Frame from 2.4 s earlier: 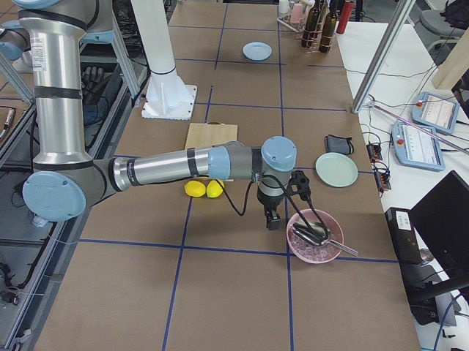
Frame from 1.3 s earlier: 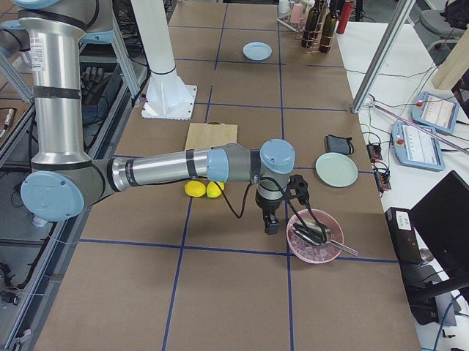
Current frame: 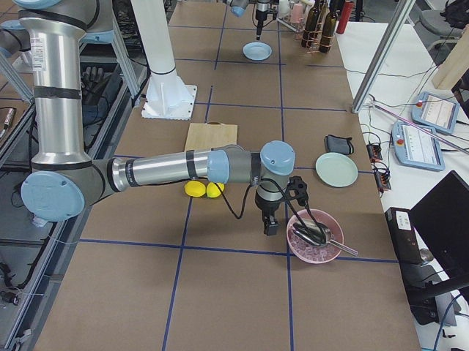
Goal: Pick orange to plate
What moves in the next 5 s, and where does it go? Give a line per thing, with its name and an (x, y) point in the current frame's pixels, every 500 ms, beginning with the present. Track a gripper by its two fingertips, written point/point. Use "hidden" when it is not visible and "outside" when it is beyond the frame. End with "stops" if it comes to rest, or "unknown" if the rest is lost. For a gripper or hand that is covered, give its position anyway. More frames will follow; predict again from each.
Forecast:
light blue plate: (257, 51) (257, 51) (257, 51) (257, 51) (257, 57) (257, 69) (257, 81) (256, 91) (255, 99) (254, 107) (254, 107)
robot's left gripper: (259, 36)/(258, 41) (258, 40)/(256, 45) (257, 42)/(256, 46) (257, 44)/(255, 47) (257, 47)/(257, 47) (263, 51)/(263, 51) (262, 68)/(262, 68) (257, 89)/(257, 89) (256, 96)/(256, 96) (258, 93)/(257, 95) (259, 90)/(258, 93)
robot's right gripper: (261, 207)/(267, 232) (260, 208)/(266, 232) (260, 208)/(266, 232) (260, 208)/(266, 232) (260, 208)/(266, 232) (261, 203)/(267, 227) (260, 196)/(266, 219) (259, 190)/(265, 213) (257, 188)/(264, 211) (260, 175)/(264, 195) (267, 164)/(267, 182)

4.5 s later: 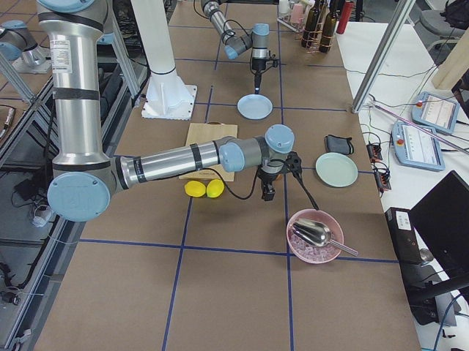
orange: (273, 172) (273, 172) (273, 172) (273, 172) (273, 172) (274, 169) (277, 157) (269, 136) (261, 114) (255, 101) (254, 103)
robot's left gripper: (257, 93)/(257, 95) (259, 90)/(258, 93) (259, 90)/(258, 93) (259, 91)/(258, 94) (259, 91)/(258, 94) (261, 86)/(260, 89) (266, 63)/(263, 65) (268, 43)/(263, 46) (269, 36)/(264, 39) stops
robot's right gripper: (259, 176)/(264, 197) (267, 164)/(267, 183) (273, 159)/(272, 176) (273, 159)/(273, 176) (272, 162)/(271, 179) (272, 166)/(272, 179) (275, 153)/(275, 166) (270, 117)/(267, 130) (259, 97)/(255, 109) (257, 98)/(253, 108) (254, 100)/(250, 112)

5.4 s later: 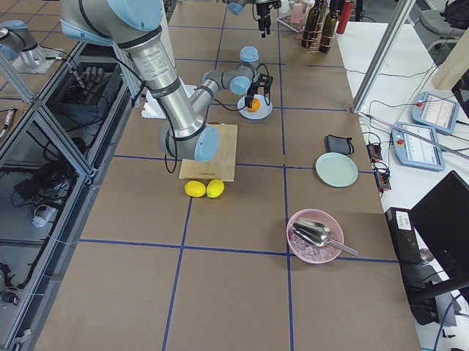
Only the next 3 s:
robot's left gripper: (269, 36)/(264, 39) (269, 35)/(264, 39) (274, 19)/(268, 24) outside/(268, 1) outside outside outside
robot's right gripper: (255, 95)/(250, 108) (254, 101)/(250, 116) (256, 142)/(257, 161) (258, 189)/(263, 211) (259, 212)/(266, 236) (265, 210)/(272, 234) (270, 205)/(278, 229)

